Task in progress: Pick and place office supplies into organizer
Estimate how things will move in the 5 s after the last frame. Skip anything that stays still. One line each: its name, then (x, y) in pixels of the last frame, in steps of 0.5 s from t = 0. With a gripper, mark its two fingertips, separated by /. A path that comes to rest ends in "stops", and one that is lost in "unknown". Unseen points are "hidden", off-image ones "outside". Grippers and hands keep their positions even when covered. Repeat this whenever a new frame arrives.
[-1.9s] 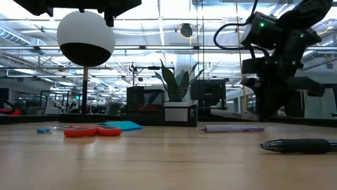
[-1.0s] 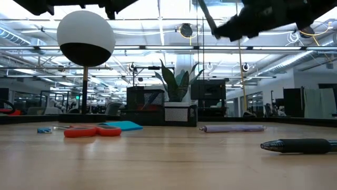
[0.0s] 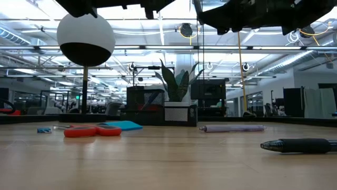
robot's right gripper: (199, 16)/(199, 16) (199, 16)/(199, 16) (199, 15)/(198, 16) (199, 16)/(199, 17) (200, 17)/(199, 19) (209, 8)/(205, 9) (220, 11)/outside (212, 11)/outside outside outside outside

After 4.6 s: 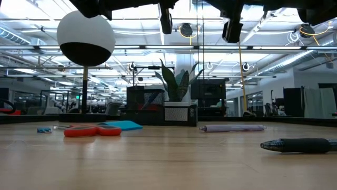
gray pen: hidden hidden hidden (208, 5) (197, 31) (186, 42) (171, 54) (164, 70) (159, 88) (155, 100) (154, 101)
robot's left gripper: outside outside (202, 3)/outside (196, 25)/(200, 5) (173, 8)/outside outside outside stops
robot's right gripper: outside outside outside outside (192, 18)/(192, 17) (185, 26)/(185, 26) (169, 41)/(169, 41) (162, 63)/(163, 63) (162, 72)/(163, 73) (161, 63)/(163, 65) (172, 48)/(171, 51)

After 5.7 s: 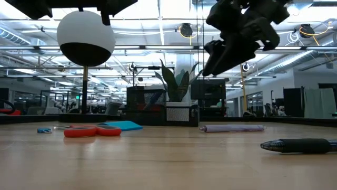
lavender pen: (233, 128) (233, 128) (233, 128) (233, 128) (233, 128) (232, 128) (223, 113) (206, 87) (197, 48) (197, 22) (196, 10)
robot's left gripper: outside outside outside outside outside outside outside outside outside outside (145, 1)/outside
robot's right gripper: (213, 70)/(206, 72) (234, 78)/(226, 80) (241, 100)/(232, 101) (237, 124)/(228, 123) (239, 130)/(232, 129) (243, 130)/(241, 130) (239, 114)/(237, 114) (207, 84)/(206, 84) (193, 48)/(192, 49) (196, 11)/(195, 11) outside

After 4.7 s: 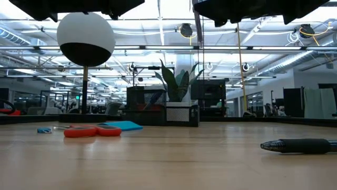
lavender pen: (197, 15) (195, 6) (195, 6) (196, 5) stops
robot's left gripper: outside (153, 5)/outside (178, 15)/(178, 7) (195, 17)/(197, 8) (201, 15)/(203, 6) (203, 6)/(203, 4) (202, 7)/(203, 5) (200, 13)/(201, 9) (201, 7)/(202, 2) outside (203, 1)/outside
robot's right gripper: (195, 7)/(195, 8) outside outside outside outside outside outside outside (220, 22)/(217, 10) outside outside

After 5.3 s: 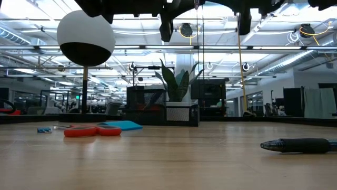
robot's left gripper: outside outside outside outside outside outside outside (203, 6)/outside (196, 16)/(196, 1) outside outside
robot's right gripper: outside (194, 4)/outside (194, 4)/outside outside outside outside outside (179, 2)/(178, 0) (190, 3)/(190, 1) (200, 3)/(200, 2) (186, 8)/(186, 9)

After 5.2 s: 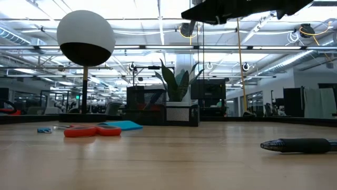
lavender pen: (196, 7) (193, 12) (192, 12) (191, 11) (186, 11) (175, 12) (157, 23) (145, 50) (147, 66) (149, 74) (150, 79)
robot's left gripper: outside outside outside outside (201, 0)/outside outside (165, 13)/(166, 12) (152, 38)/(153, 37) (154, 54)/(155, 54) (157, 68)/(158, 67) (158, 71)/(158, 71)
robot's right gripper: (184, 15)/(184, 15) (176, 25)/(176, 25) (176, 25)/(176, 25) (175, 23)/(175, 23) (175, 22)/(175, 23) (180, 25)/(181, 26) (192, 17)/(192, 18) (191, 21)/(191, 22) (189, 23)/(189, 24) stops

